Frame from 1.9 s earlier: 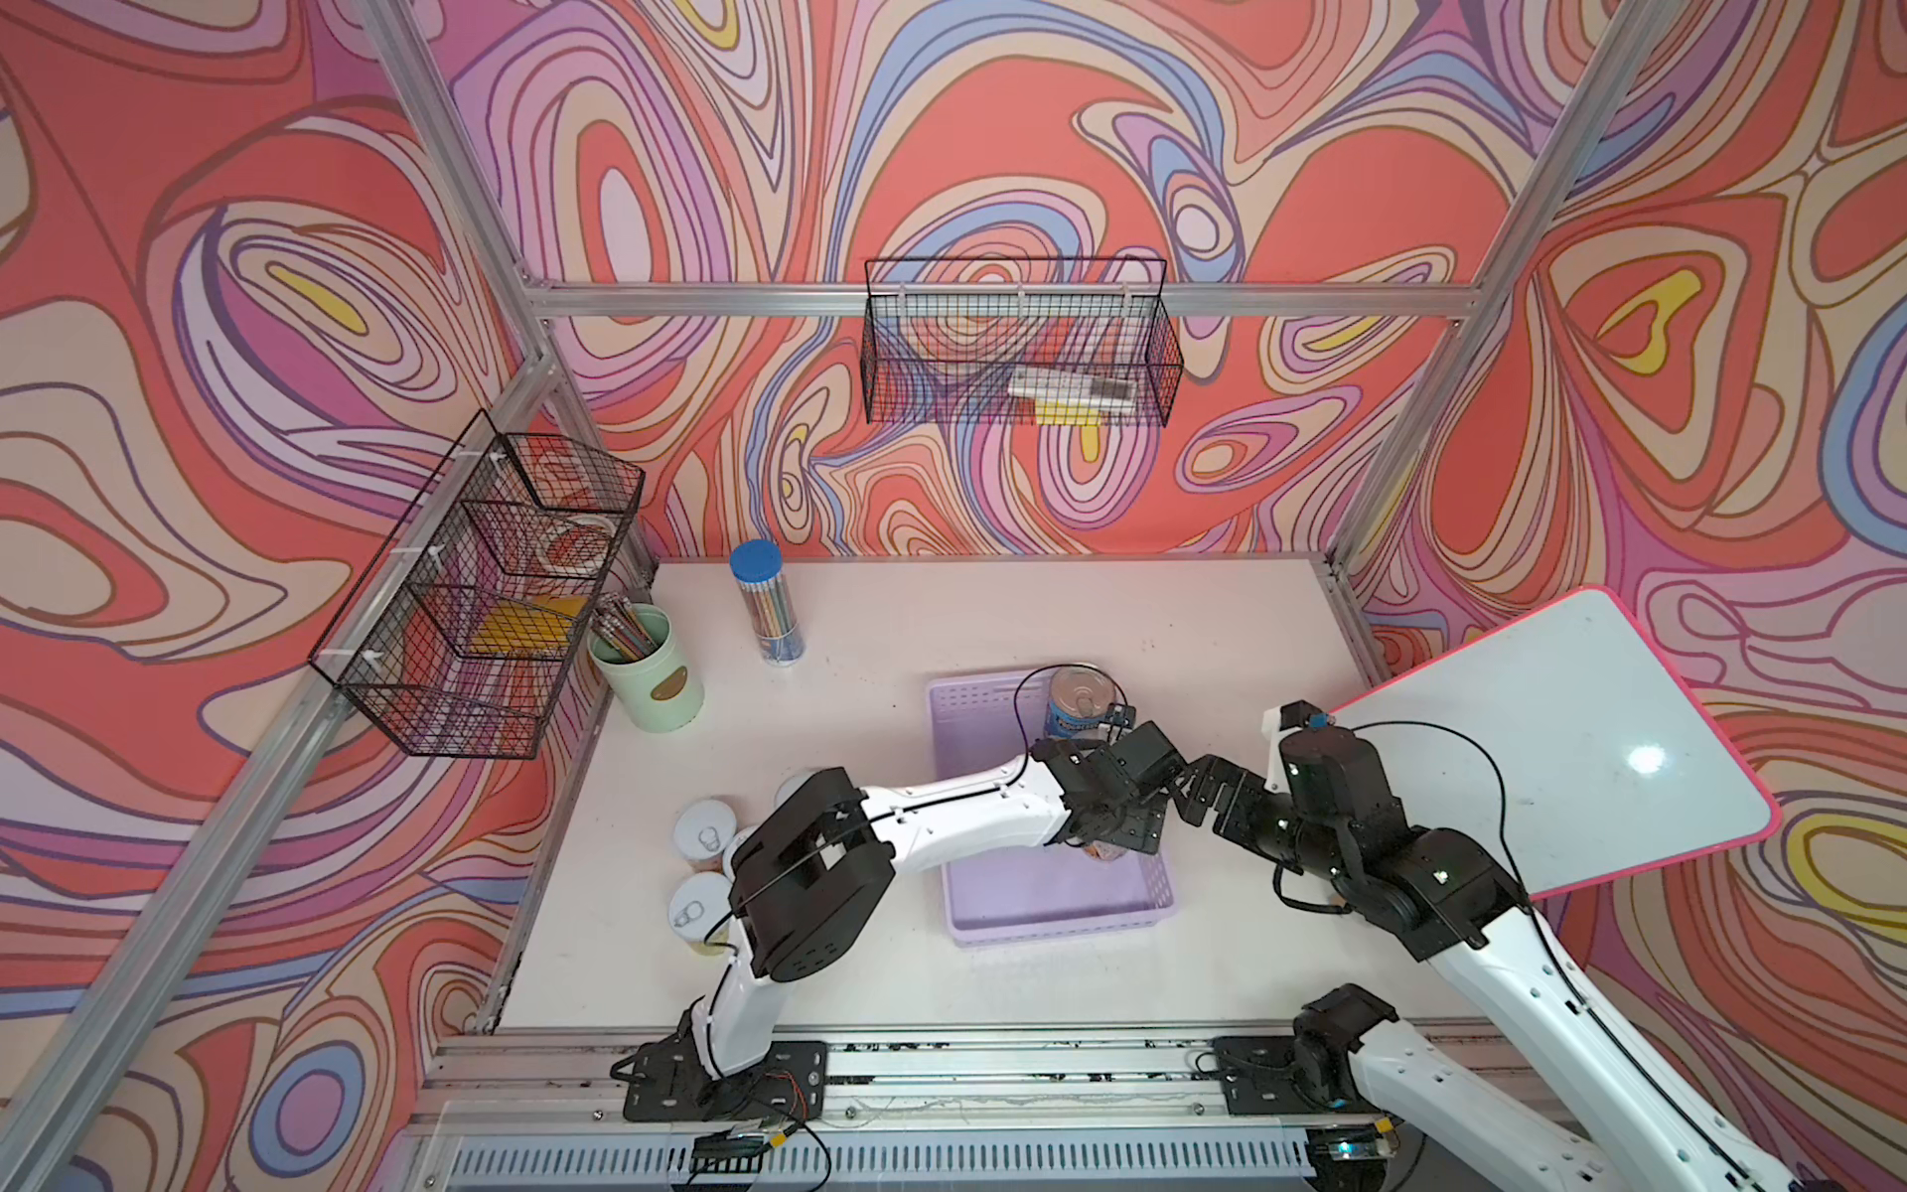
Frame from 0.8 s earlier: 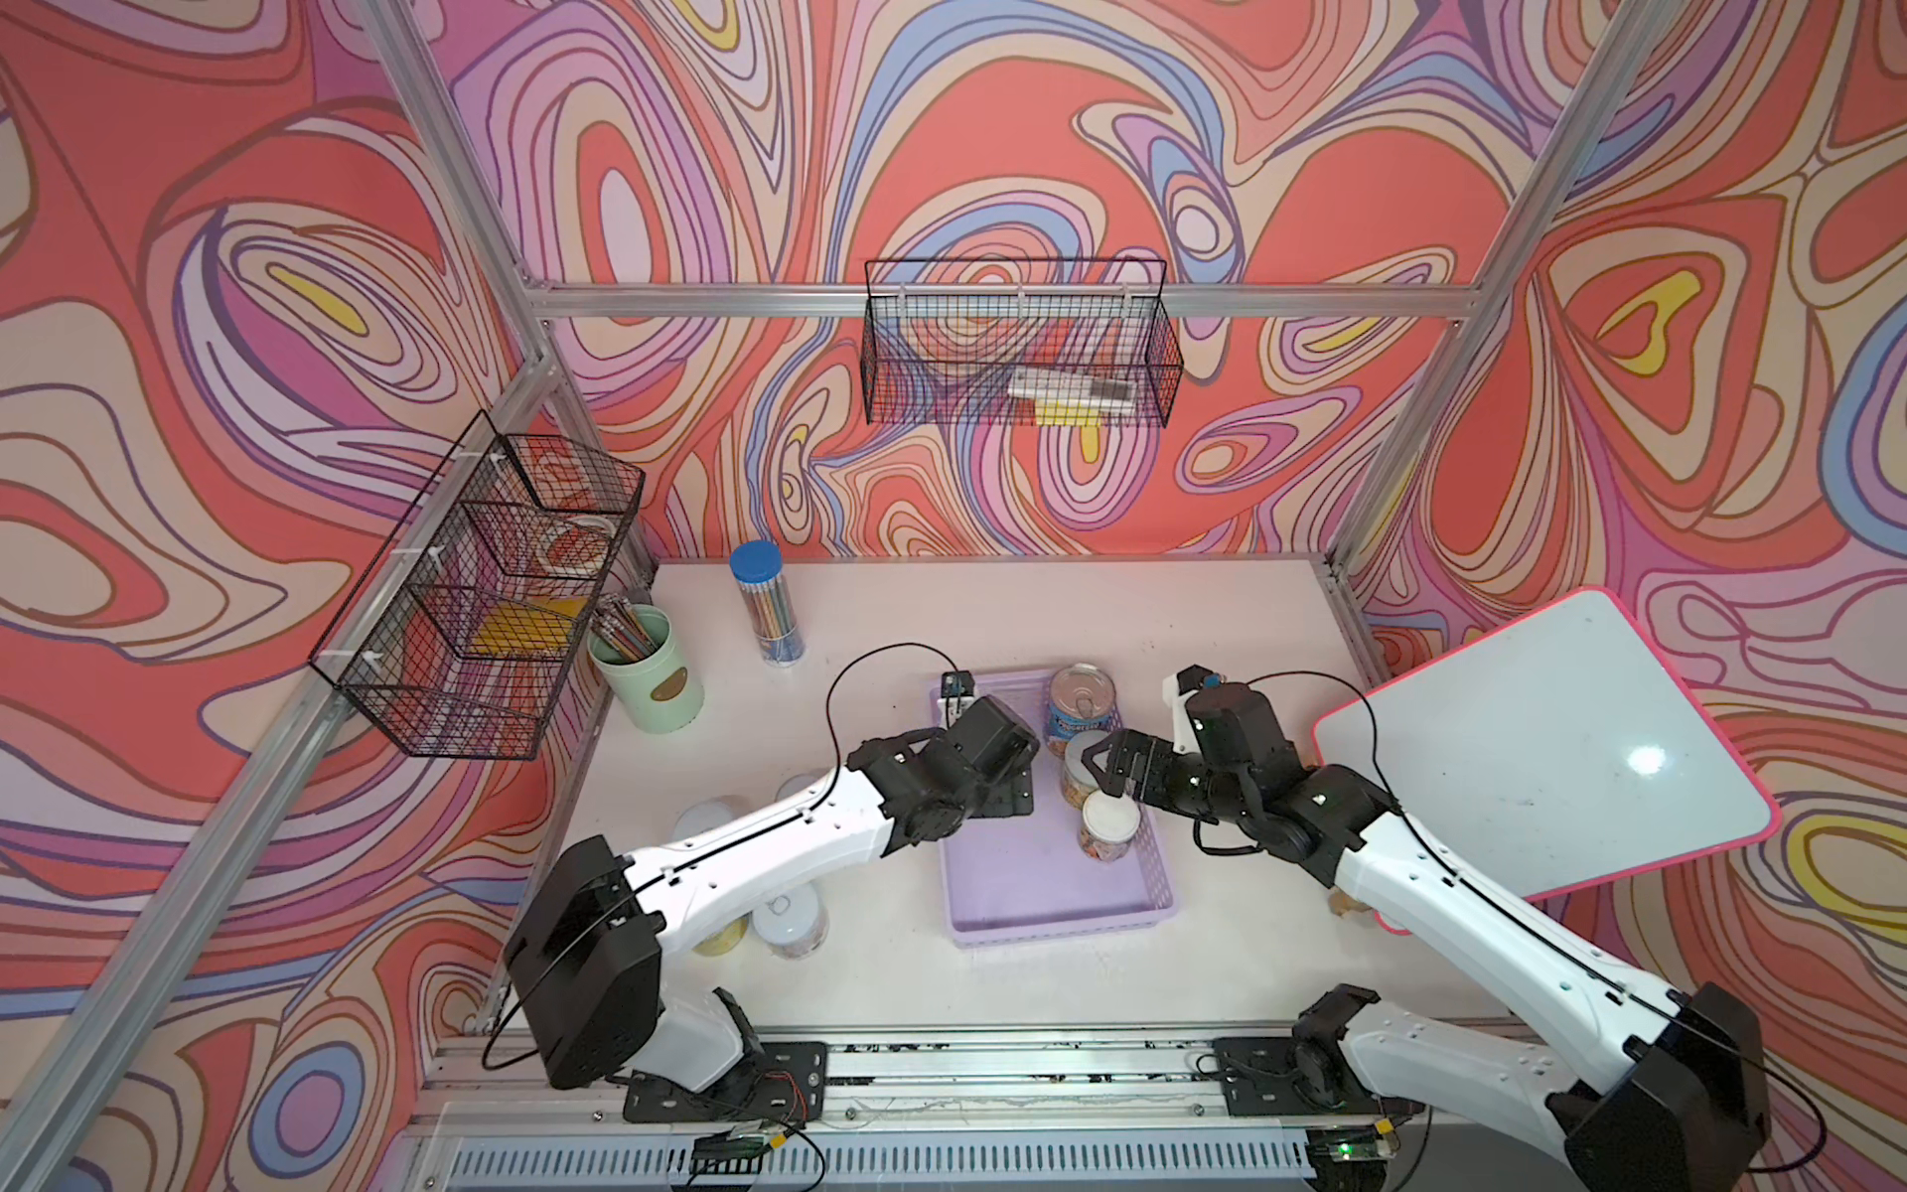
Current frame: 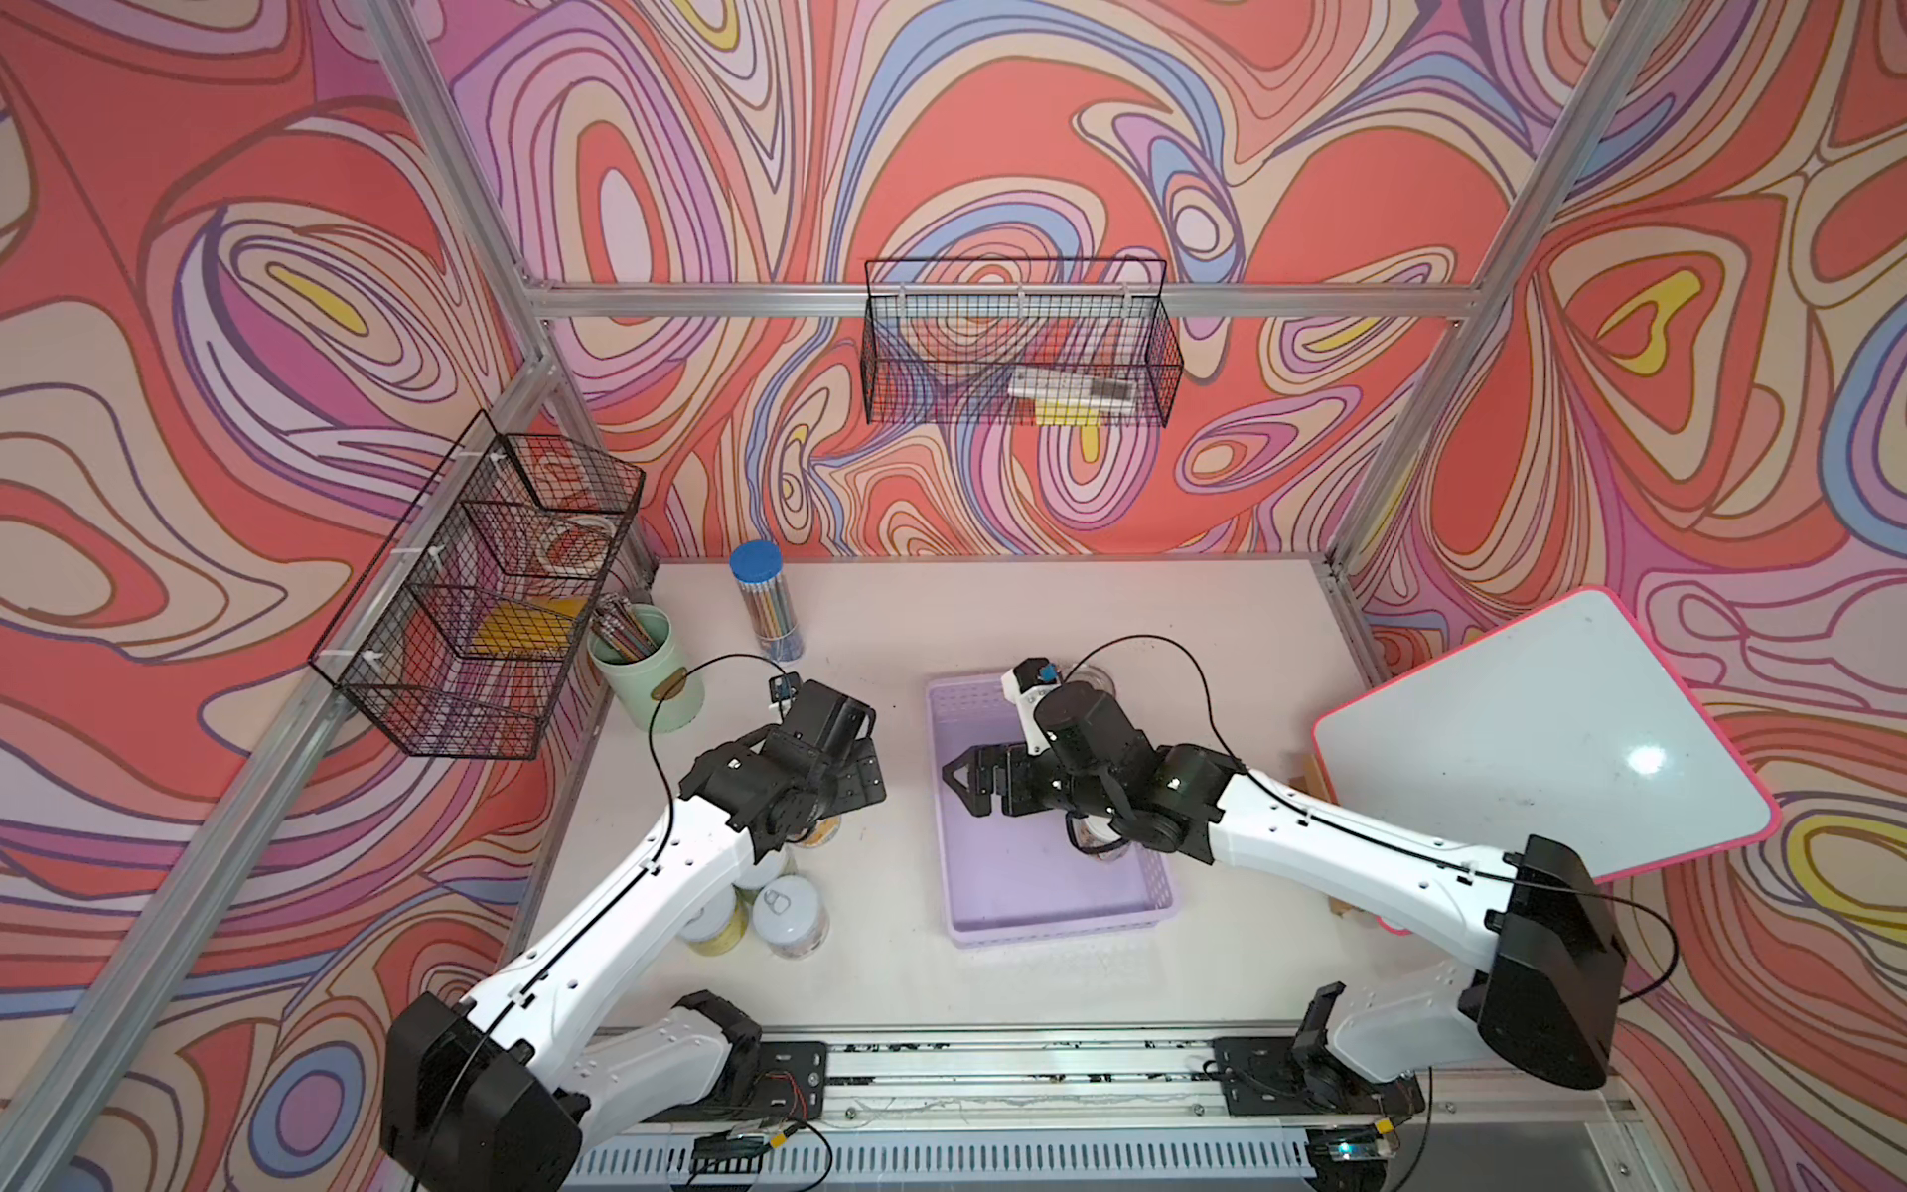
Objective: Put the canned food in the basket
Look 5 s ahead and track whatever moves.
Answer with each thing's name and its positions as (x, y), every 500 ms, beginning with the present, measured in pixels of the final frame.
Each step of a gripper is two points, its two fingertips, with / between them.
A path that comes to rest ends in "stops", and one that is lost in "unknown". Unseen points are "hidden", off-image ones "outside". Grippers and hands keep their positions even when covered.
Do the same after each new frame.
orange-labelled can: (810, 808) (810, 808) (810, 808) (810, 808) (810, 808) (810, 808) (810, 808) (810, 804) (822, 788) (861, 766) (914, 751)
robot's left gripper: (788, 792)/(864, 771) (765, 805)/(839, 782) (767, 809)/(841, 790) (770, 803)/(842, 786) (773, 807)/(841, 792) (776, 811)/(840, 797) (779, 811)/(836, 799) (772, 808)/(831, 794) (791, 786)/(852, 777) (825, 755)/(887, 752) (878, 741)/(939, 745)
robot's right gripper: (947, 773)/(1014, 763) (884, 800)/(945, 768) (876, 821)/(929, 773) (881, 821)/(934, 774) (883, 826)/(935, 778) (891, 805)/(945, 757) (891, 804)/(945, 757) (901, 793)/(960, 748) (905, 789)/(964, 746) (929, 789)/(991, 746) (970, 775)/(1036, 739)

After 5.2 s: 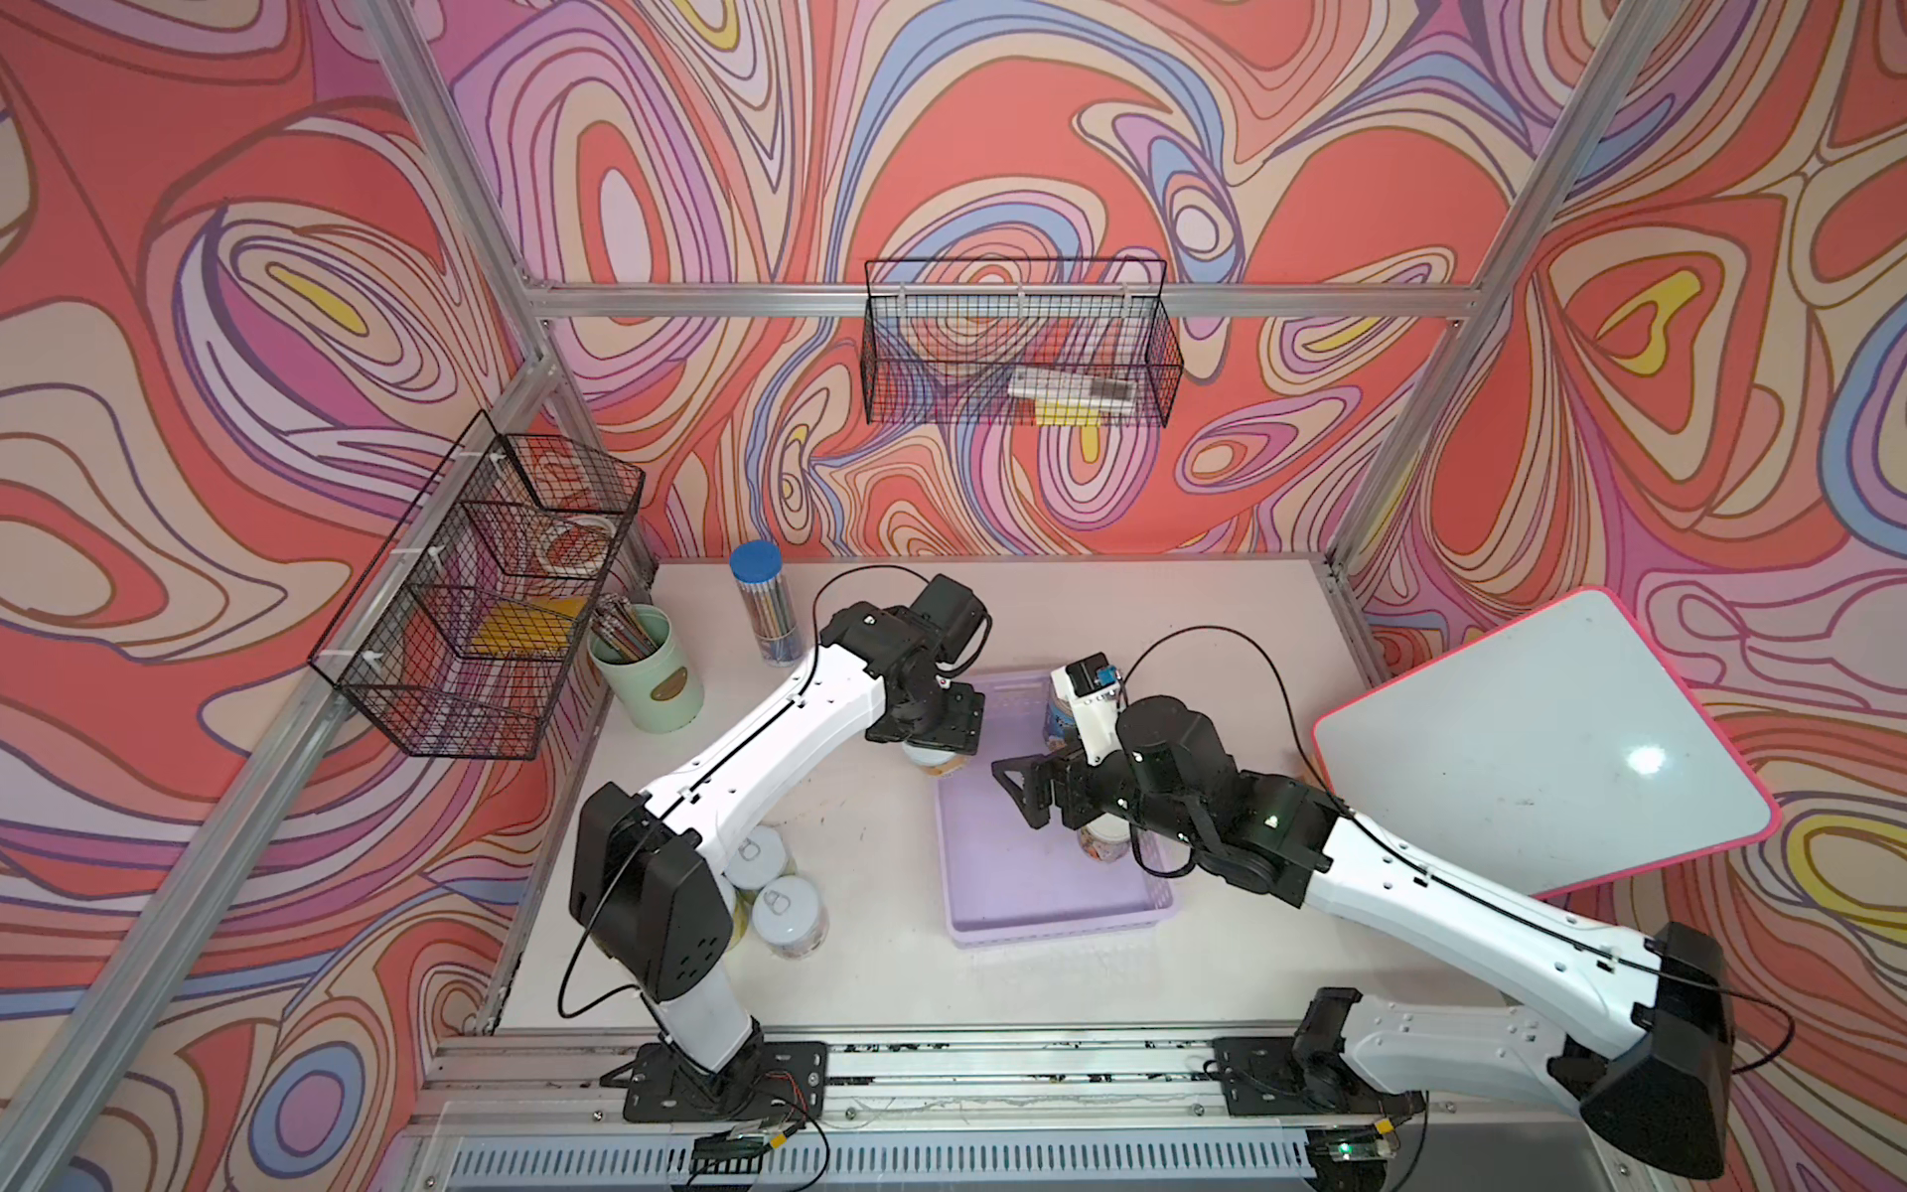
orange-labelled can: (936, 745) (977, 742) (995, 727) (1005, 722) (1012, 726) (1013, 727) (1013, 727) (1013, 727) (1013, 727) (1013, 727) hidden
robot's left gripper: (908, 732)/(968, 739) (951, 726)/(1008, 736) (967, 715)/(1023, 722) (977, 710)/(1031, 712) (988, 718)/(1040, 715) (987, 718)/(1043, 713) (988, 706)/(1044, 698) (982, 704)/(1039, 697) (930, 695)/(992, 686) (830, 757)/(900, 743) (736, 816)/(809, 782)
robot's right gripper: (997, 767)/(1063, 737) (1053, 758)/(1122, 737) (1076, 742)/(1146, 728) (1079, 732)/(1148, 720) (1080, 734)/(1148, 723) (1077, 737)/(1143, 727) (1076, 739)/(1140, 729) (1074, 742)/(1137, 731) (1032, 748)/(1090, 736) (938, 768)/(993, 743) (900, 789)/(956, 755)

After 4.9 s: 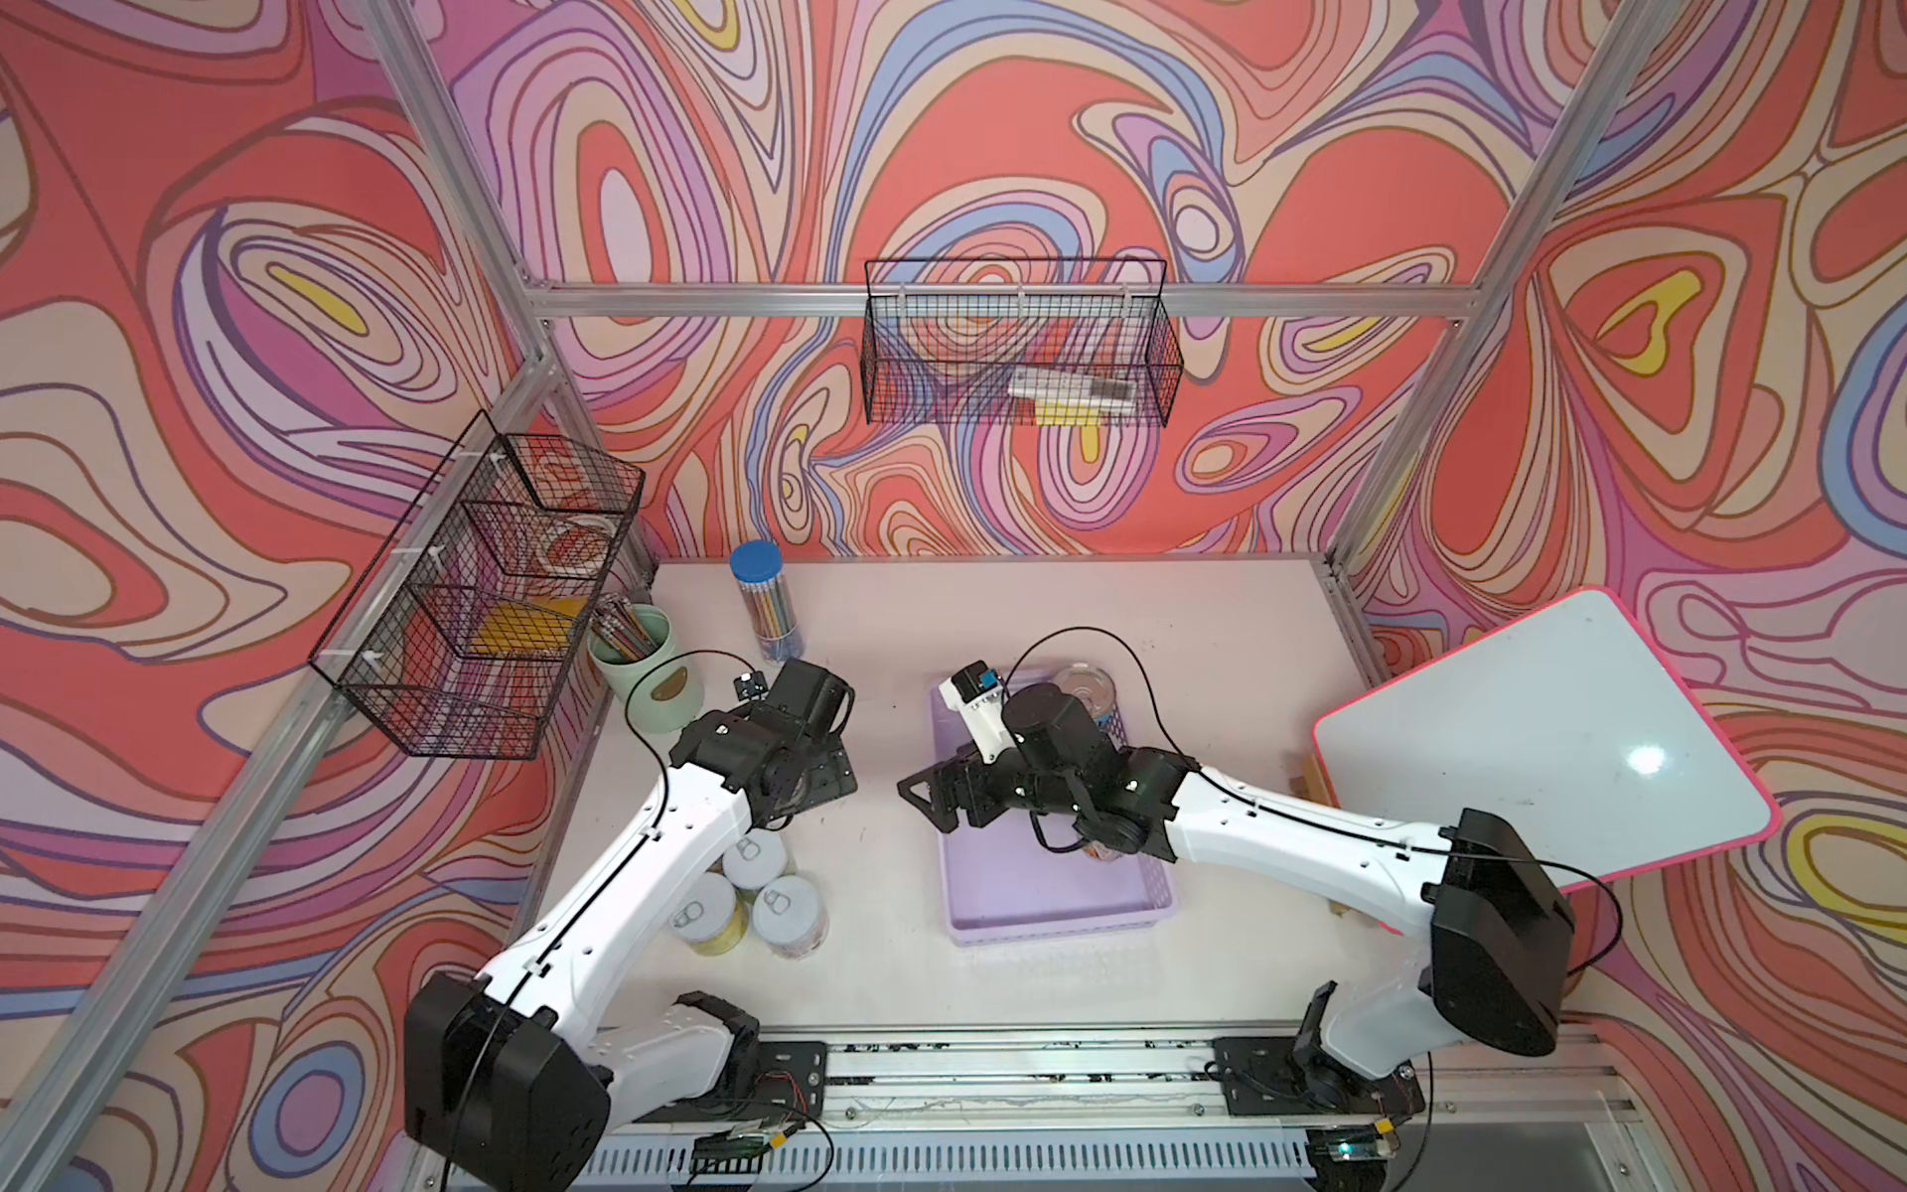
pink-labelled can: hidden hidden (709, 837) (709, 837) (709, 837) (714, 833) (734, 820) (781, 796) (814, 757) (856, 736) (921, 736)
robot's left gripper: (752, 803)/(827, 774) (696, 851)/(765, 802) (666, 853)/(734, 800) (662, 848)/(730, 800) (671, 852)/(734, 808) (679, 849)/(733, 811) (711, 826)/(763, 792) (750, 799)/(804, 776) (779, 754)/(837, 739) (821, 723)/(882, 716) (888, 717)/(949, 719)
robot's right gripper: (902, 787)/(958, 755) (863, 781)/(921, 736) (844, 789)/(901, 742) (843, 797)/(898, 748) (843, 798)/(898, 749) (843, 798)/(898, 749) (844, 799)/(898, 750) (854, 800)/(910, 753) (880, 762)/(938, 720) (921, 743)/(980, 706) (970, 746)/(1029, 715)

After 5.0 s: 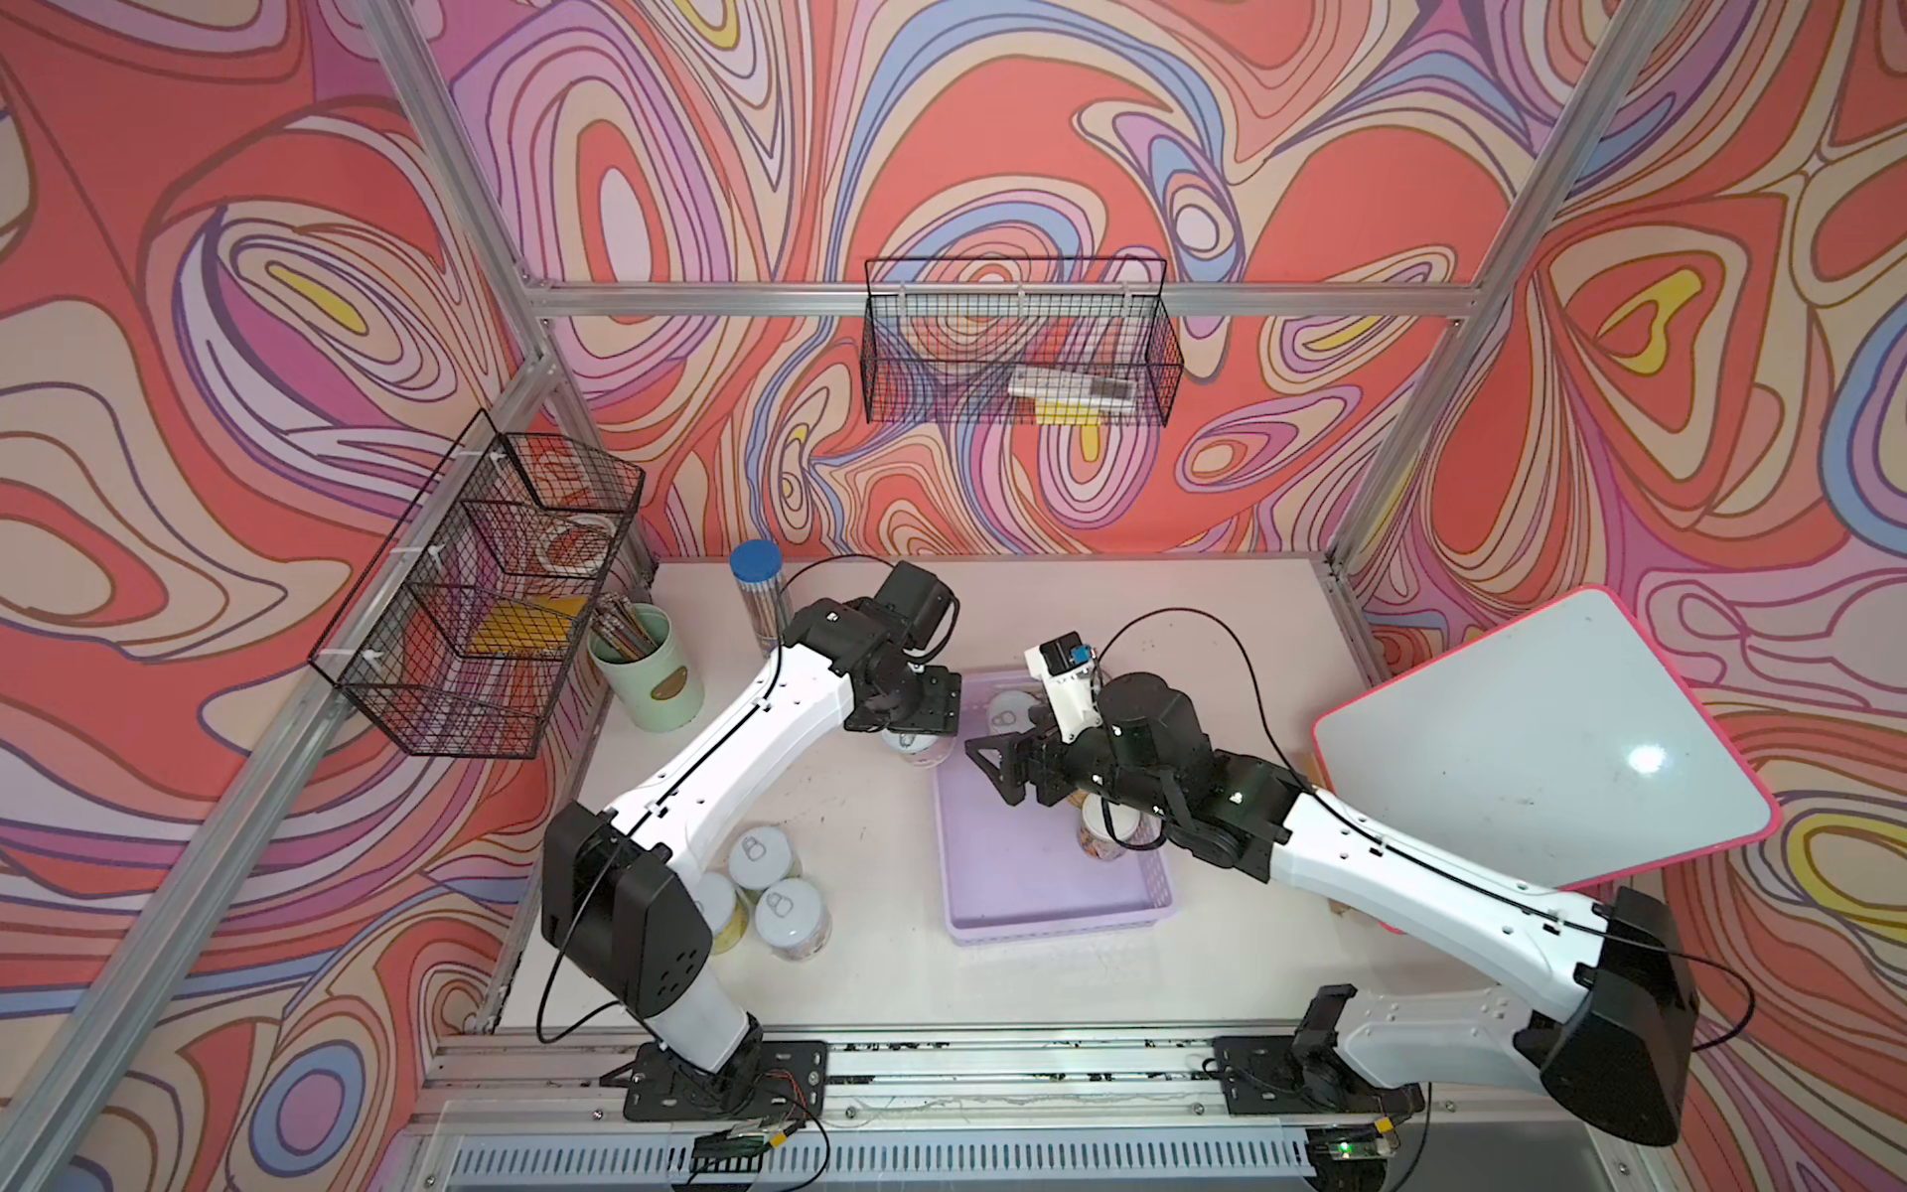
pink-labelled can: (921, 736) (971, 751) (1001, 768) (1018, 775) (1026, 777) (1028, 778) (1028, 778) (1028, 778) (1028, 778) (1028, 778) hidden
robot's left gripper: (888, 717)/(949, 719) (946, 728)/(1006, 738) (981, 747)/(1041, 758) (990, 764)/(1047, 769) (998, 765)/(1053, 765) (1003, 759)/(1058, 758) (998, 755)/(1062, 751) (998, 749)/(1062, 744) (980, 731)/(1048, 722) (927, 737)/(996, 724) (832, 780)/(909, 762)
robot's right gripper: (970, 746)/(1029, 715) (1039, 727)/(1099, 712) (1069, 736)/(1126, 729) (1100, 734)/(1160, 731) (1110, 745)/(1172, 742) (1105, 753)/(1165, 748) (1099, 756)/(1159, 752) (1097, 759)/(1156, 754) (1076, 757)/(1133, 751) (1020, 759)/(1075, 746) (934, 782)/(988, 759)

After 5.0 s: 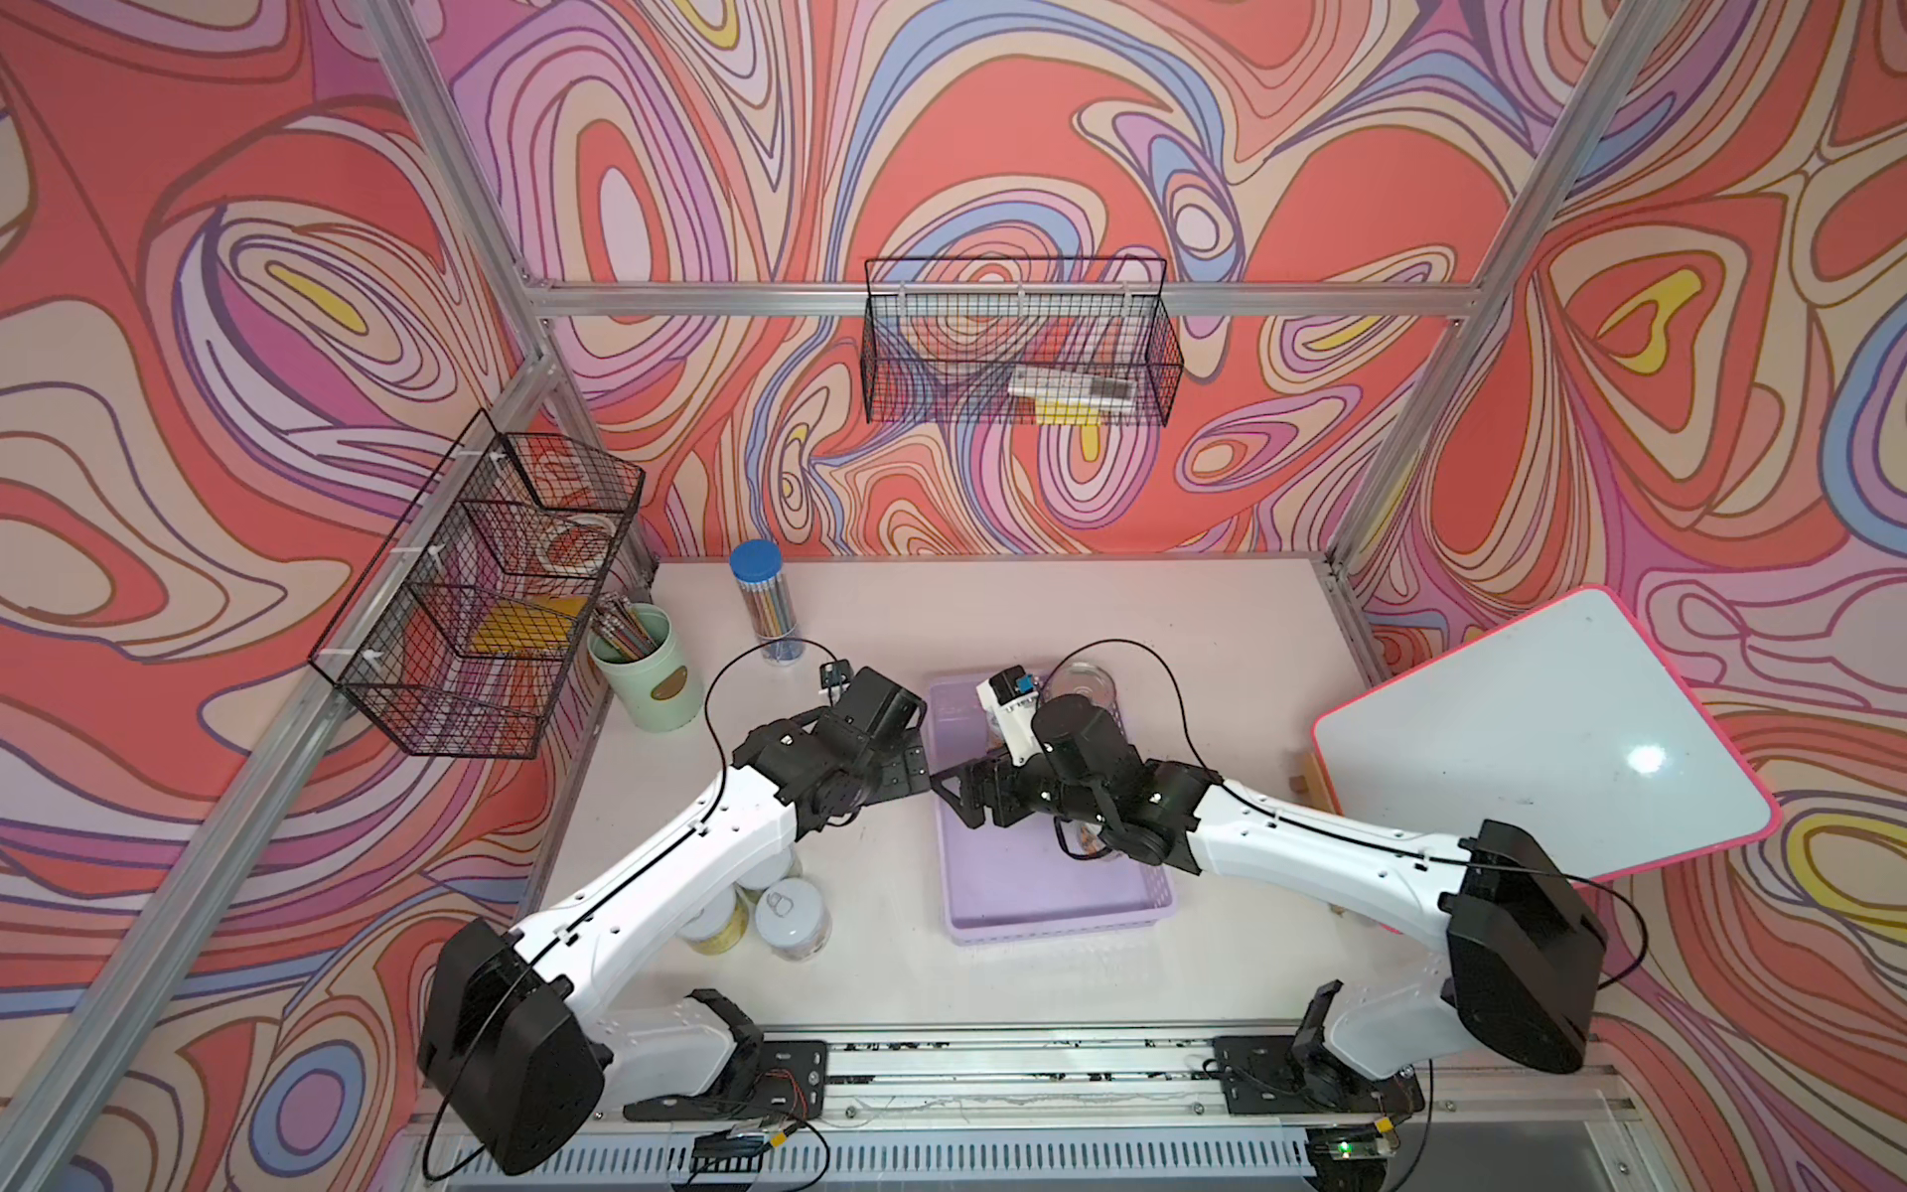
robot's left gripper: (832, 780)/(909, 762) (750, 828)/(829, 796) (716, 853)/(793, 813) (716, 852)/(789, 812) (729, 860)/(800, 822) (739, 871)/(810, 834) (748, 870)/(818, 840) stops
robot's right gripper: (934, 782)/(988, 759) (873, 820)/(925, 786) (857, 830)/(909, 792) (868, 841)/(916, 794) (867, 842)/(914, 794) (875, 844)/(923, 797) (879, 837)/(929, 792) (896, 812)/(947, 775) stops

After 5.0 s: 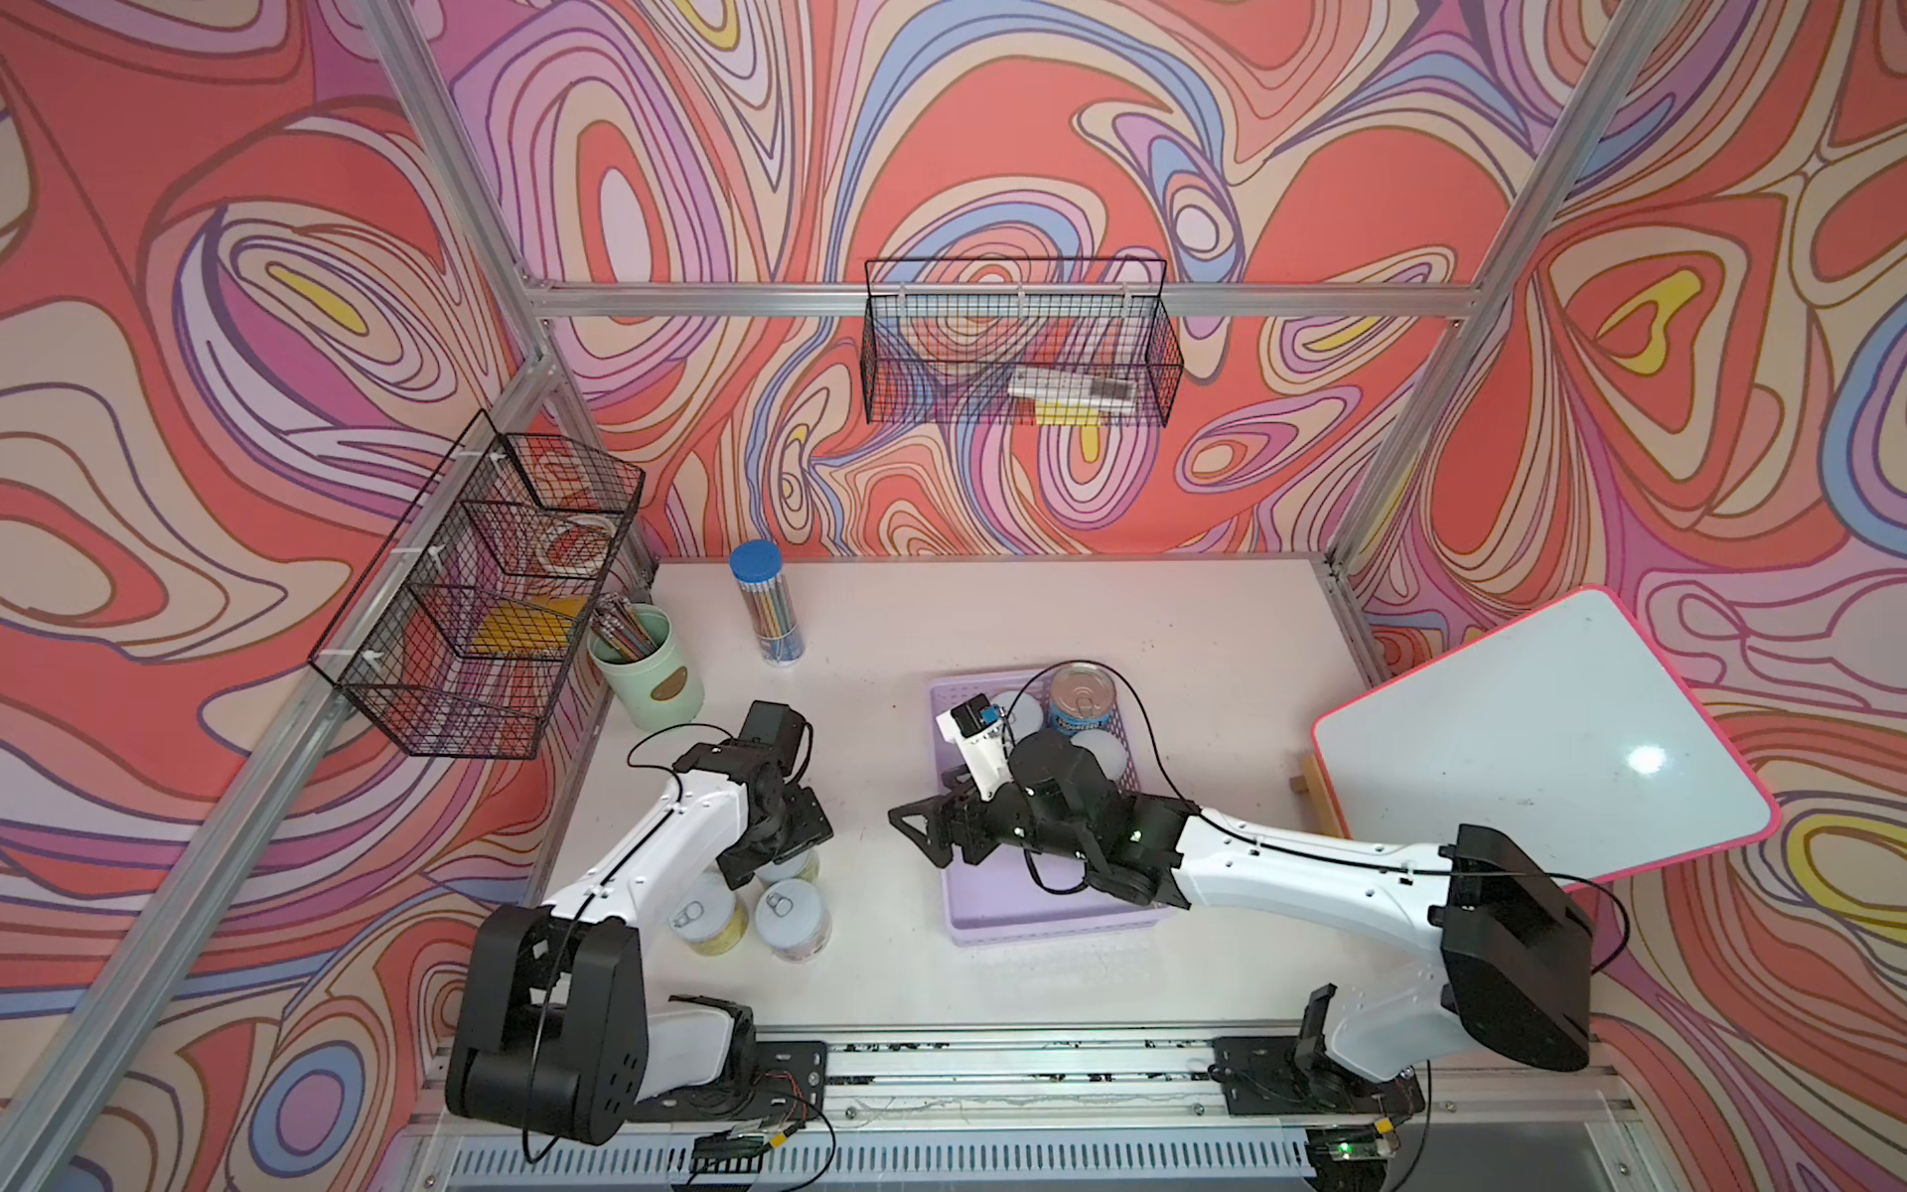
green-labelled can: (787, 861) (787, 861) (794, 840) (805, 818) (864, 802) (966, 806) (1022, 825) (1043, 828) stops
robot's left gripper: (754, 870)/(811, 838) (756, 869)/(810, 839) (752, 860)/(808, 831) (771, 818)/(830, 795) (829, 791)/(890, 782) (937, 786)/(998, 796) (991, 809)/(1051, 823) (1015, 817)/(1074, 827) stops
robot's right gripper: (893, 816)/(942, 781) (879, 819)/(923, 779) (881, 814)/(926, 774) (898, 800)/(944, 756) (956, 780)/(1005, 744) (1035, 776)/(1089, 750) (1084, 779)/(1143, 765) (1106, 791)/(1163, 785) stops

